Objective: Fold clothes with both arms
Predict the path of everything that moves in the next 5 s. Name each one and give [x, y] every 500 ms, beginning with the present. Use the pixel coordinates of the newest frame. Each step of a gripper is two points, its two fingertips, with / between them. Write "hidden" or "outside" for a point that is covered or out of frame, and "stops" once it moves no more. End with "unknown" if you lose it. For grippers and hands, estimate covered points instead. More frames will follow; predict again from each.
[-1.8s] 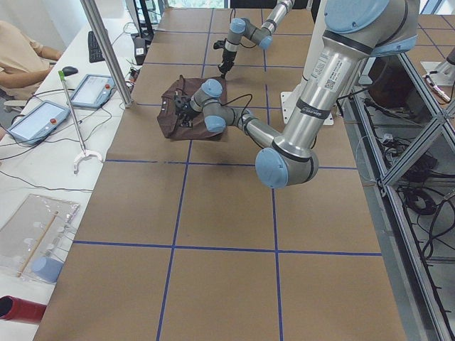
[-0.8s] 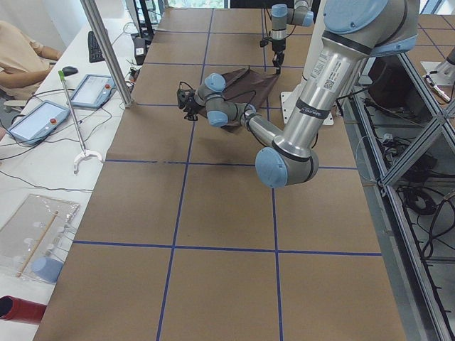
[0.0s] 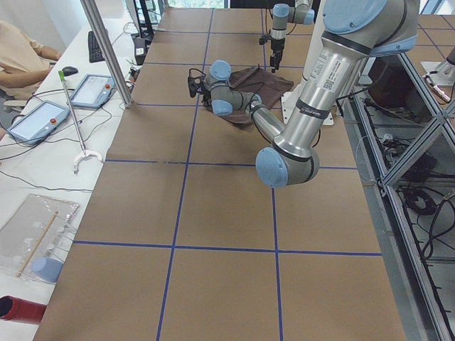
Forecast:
dark brown shirt: [250, 94] [249, 94] [249, 94] [249, 94] [248, 94] [239, 99] [224, 106] [208, 113] [205, 115] stops
robot's left gripper: [207, 102]/[205, 94] [234, 114]/[230, 106] [245, 122]/[241, 115] [250, 126]/[246, 120] [247, 124]/[247, 124] [237, 123]/[237, 123] [196, 121]/[196, 121] [161, 116]/[161, 116] [173, 113]/[171, 106] [175, 115]/[173, 108] [175, 117]/[173, 109]
robot's right gripper: [266, 71]/[271, 68] [232, 60]/[239, 58] [224, 59]/[231, 57] [222, 59]/[230, 57] [221, 58]/[229, 56] [221, 58]/[229, 55] [220, 58]/[228, 56] [219, 64]/[227, 62] [211, 82]/[220, 77] [219, 100]/[225, 91] [232, 107]/[235, 95]

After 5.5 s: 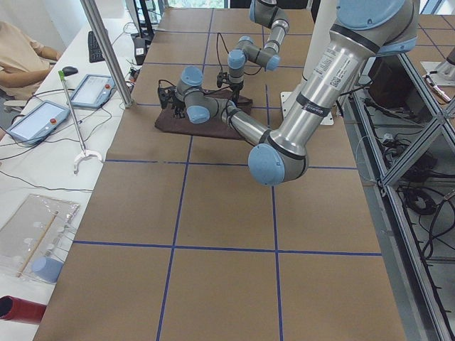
robot's right gripper: [236, 106]/[238, 94] [240, 99]/[241, 87] [244, 88]/[245, 76] [242, 91]/[242, 80] [234, 102]/[235, 91] [229, 99]/[231, 88] [232, 90]/[234, 79] [232, 92]/[239, 84] [241, 94]/[250, 90] [244, 98]/[252, 94] [243, 99]/[251, 95]

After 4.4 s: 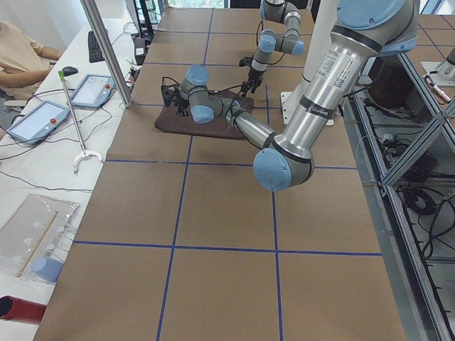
dark brown shirt: [205, 115] [205, 115] [205, 115] [205, 115] [205, 115] [205, 115] [205, 115] [205, 115] [207, 114] [210, 111] [213, 108]
robot's left gripper: [178, 114]/[176, 106] [178, 114]/[176, 106] [179, 116]/[177, 108] [179, 116]/[177, 108] [179, 116]/[177, 108] [179, 117]/[177, 109] [179, 117]/[177, 109] [179, 117]/[177, 109] [184, 114]/[182, 106] [221, 111]/[217, 104] [249, 124]/[245, 116]
robot's right gripper: [244, 97]/[252, 93] [243, 99]/[251, 95] [241, 100]/[249, 96] [242, 101]/[250, 98] [243, 102]/[250, 99] [244, 103]/[251, 100] [246, 102]/[250, 101] [247, 100]/[248, 100] [247, 93]/[248, 93] [250, 86]/[251, 86] [251, 86]/[251, 86]

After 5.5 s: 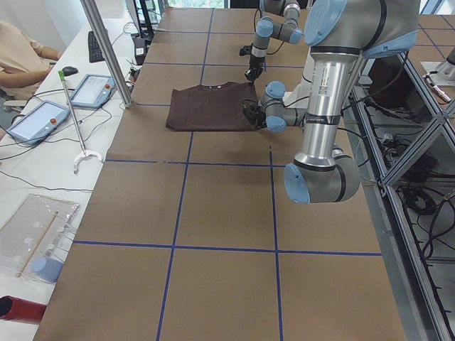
robot's left gripper: [256, 126]/[252, 120] [259, 128]/[255, 122] [262, 129]/[259, 124] [262, 125]/[261, 125] [261, 122]/[261, 122] [258, 126]/[255, 121] [257, 130]/[253, 124] [259, 129]/[255, 124] [257, 125]/[257, 125] [257, 119]/[257, 119] [265, 107]/[265, 106]
robot's right gripper: [251, 86]/[251, 86] [251, 86]/[251, 86] [251, 86]/[252, 86] [251, 86]/[251, 86] [251, 86]/[251, 86] [251, 86]/[251, 86] [251, 86]/[251, 86] [251, 86]/[251, 86] [251, 86]/[251, 86] [251, 84]/[251, 84] [257, 79]/[257, 79]

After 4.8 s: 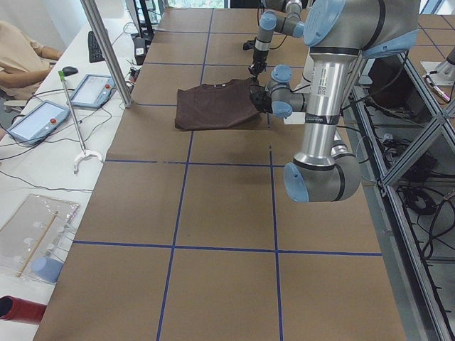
dark brown shirt: [218, 105] [216, 104] [215, 103] [214, 102] [211, 103] [208, 105] stops
robot's left gripper: [262, 111]/[262, 111] [269, 100]/[269, 100] [249, 100]/[249, 100] [220, 102]/[220, 102] [207, 107]/[206, 107] [194, 112]/[194, 112] [183, 115]/[182, 109] [178, 116]/[176, 100] [170, 127]/[174, 110] [137, 164]/[150, 147] [130, 189]/[144, 169]
robot's right gripper: [254, 82]/[254, 82] [261, 72]/[261, 72] [240, 69]/[240, 69] [216, 69]/[216, 69] [204, 77]/[205, 77] [200, 81]/[200, 81] [190, 81]/[194, 80] [178, 67]/[189, 65] [181, 45]/[190, 43] [188, 13]/[192, 8] [200, 1]/outside

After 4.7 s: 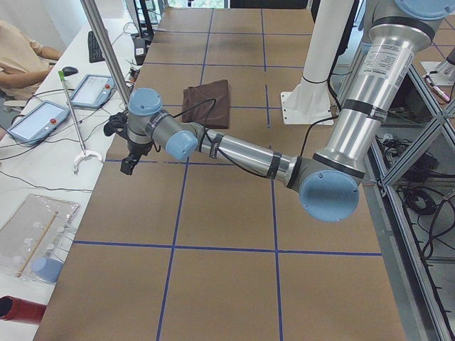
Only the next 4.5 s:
robot's left gripper: [128, 177]/[143, 159] [133, 199]/[149, 178] [144, 225]/[159, 202] [158, 232]/[170, 207] [167, 235]/[178, 210] [165, 230]/[177, 206] [164, 227]/[177, 204] [163, 219]/[177, 197] [165, 219]/[178, 197] [168, 221]/[181, 199]
robot's right gripper: [192, 5]/outside [202, 1]/outside [207, 3]/outside [210, 4]/outside [211, 6]/[212, 0] [211, 7]/[212, 1] [211, 7]/[212, 2] [210, 8]/[211, 2] [214, 10]/[215, 4] [215, 10]/[216, 4]

